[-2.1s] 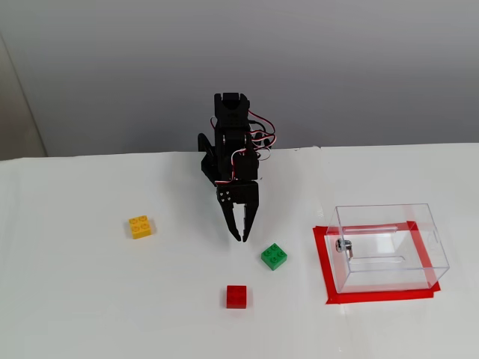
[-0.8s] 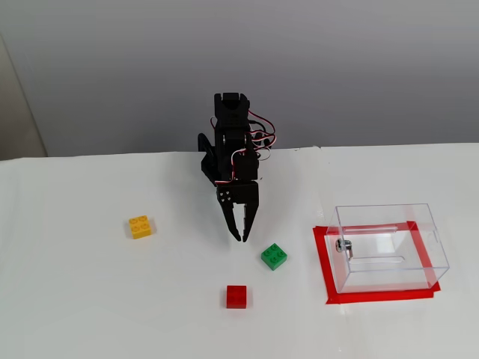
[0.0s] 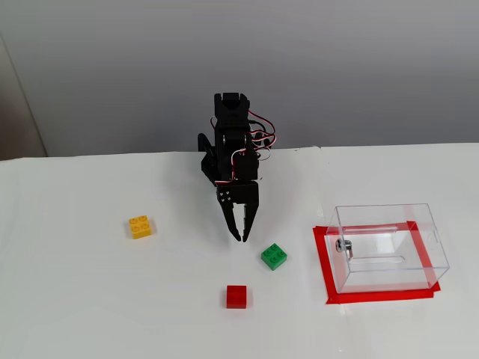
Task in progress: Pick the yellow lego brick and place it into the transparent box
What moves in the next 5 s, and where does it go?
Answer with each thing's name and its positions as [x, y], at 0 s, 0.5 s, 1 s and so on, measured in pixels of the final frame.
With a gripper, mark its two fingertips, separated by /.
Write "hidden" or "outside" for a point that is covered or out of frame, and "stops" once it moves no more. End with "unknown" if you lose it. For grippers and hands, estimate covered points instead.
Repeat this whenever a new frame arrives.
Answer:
black robot gripper: [239, 241]/[245, 242] [239, 241]/[245, 242] [239, 241]/[245, 242] [242, 240]/[247, 241] [243, 236]/[247, 237] [236, 228]/[240, 229] [210, 216]/[215, 218] [171, 211]/[176, 215] [132, 205]/[138, 211] [127, 208]/[132, 214] [130, 214]/[133, 219]

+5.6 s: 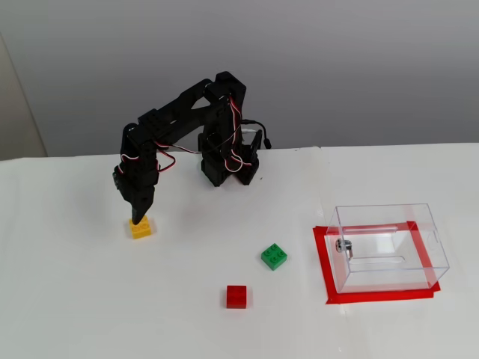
yellow lego brick: [140, 227] [140, 227] [140, 227] [140, 227] [141, 230] [141, 232] [136, 226] [153, 218] [206, 209] [268, 201] [324, 194]
black robot gripper: [134, 220]/[135, 224] [135, 221]/[140, 230] [137, 222]/[144, 235] [138, 224]/[148, 240] [138, 225]/[149, 240] [138, 226]/[150, 241] [134, 219]/[146, 235] [147, 211]/[165, 227] [198, 208]/[218, 214] [257, 206]/[278, 200] [312, 206]/[332, 189]

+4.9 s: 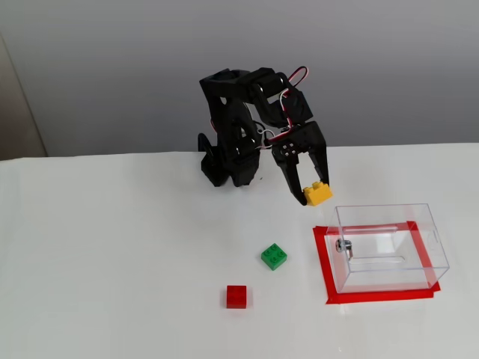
yellow lego brick: [317, 194] [351, 197] [381, 204] [392, 223] [392, 224] [391, 234] [393, 245] [399, 248] stops
black robot gripper: [305, 205]/[326, 188] [340, 209]/[357, 190] [371, 216]/[384, 196] [380, 235]/[394, 215] [382, 236]/[394, 215] [381, 236]/[395, 217] [380, 238]/[395, 220] [375, 238]/[391, 222] [345, 225]/[354, 218] [302, 219]/[307, 219] [261, 225]/[265, 225]

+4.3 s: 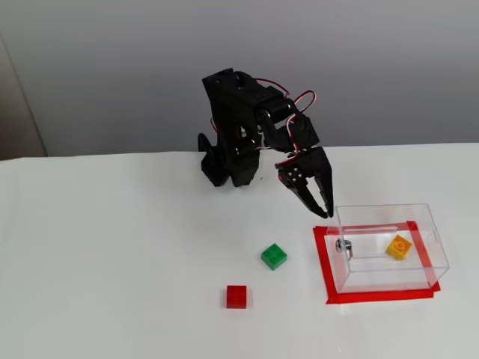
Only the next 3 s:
black robot gripper: [326, 218]/[332, 217] [265, 221]/[269, 221] [254, 230]/[259, 230] [243, 239]/[248, 239] stops

